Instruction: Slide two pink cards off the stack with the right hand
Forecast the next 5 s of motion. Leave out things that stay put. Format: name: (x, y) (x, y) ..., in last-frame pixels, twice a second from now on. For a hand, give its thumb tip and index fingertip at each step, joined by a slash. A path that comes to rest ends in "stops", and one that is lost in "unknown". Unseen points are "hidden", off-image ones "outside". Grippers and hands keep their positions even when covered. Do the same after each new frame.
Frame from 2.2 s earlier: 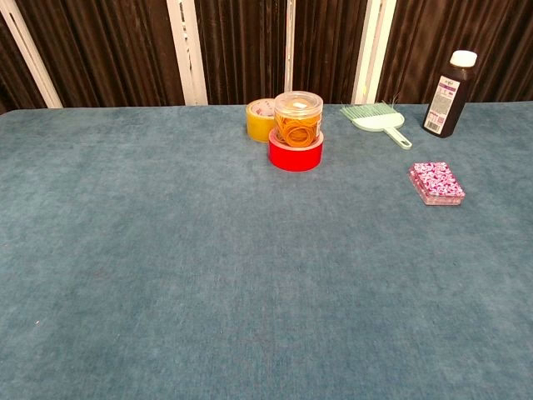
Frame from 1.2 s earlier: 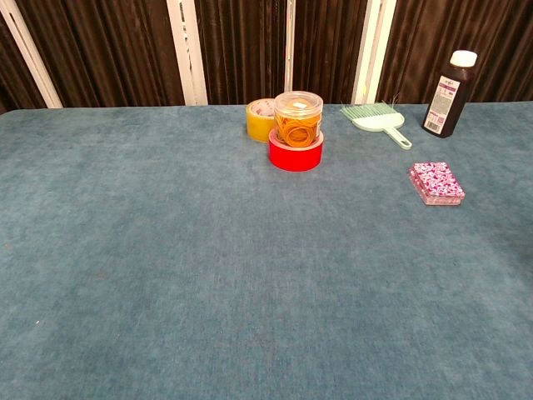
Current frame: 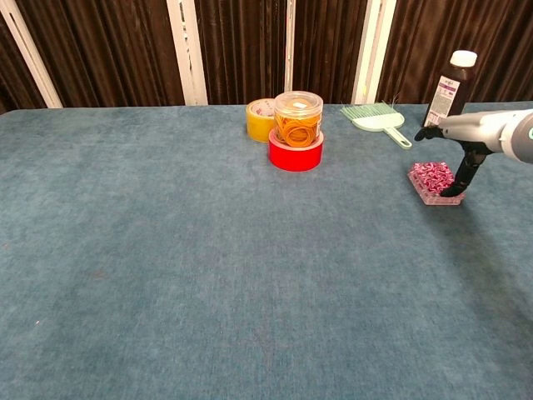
pink patterned playing card: (438, 179) (438, 179) (438, 179) (438, 179) (438, 180) (431, 177) (415, 175) (392, 191) (381, 215) (380, 222) (380, 225)
right robot hand: (442, 194)/(416, 138) (446, 199)/(421, 146) (444, 200)/(424, 154) (442, 200)/(426, 162) (440, 200)/(426, 164) (433, 196)/(419, 160) (418, 195)/(402, 155) (400, 216)/(378, 171) (391, 241)/(364, 194) (398, 235)/(365, 182) (432, 209)/(402, 156)

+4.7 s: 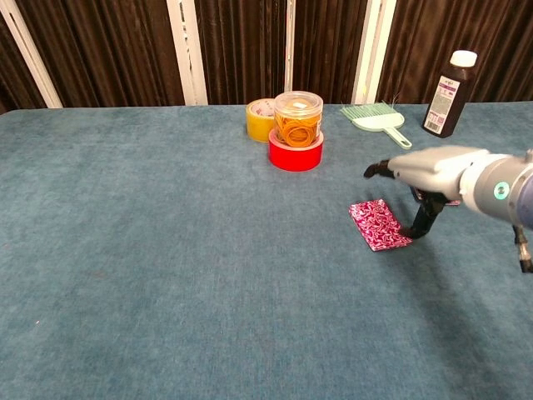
pink patterned playing card: hidden (431, 180) (431, 180) (431, 180) (431, 180) (431, 180) (431, 182) (430, 182) (437, 175) (475, 193) (479, 214)
right robot hand: (401, 232)/(366, 175) (453, 194)/(426, 144) (443, 199)/(420, 152) (442, 200)/(421, 155) (442, 199)/(422, 155) (440, 202)/(421, 160) (437, 201)/(424, 168) (436, 200)/(423, 166) (449, 195)/(430, 158) (492, 218)/(467, 174) (504, 229)/(473, 176)

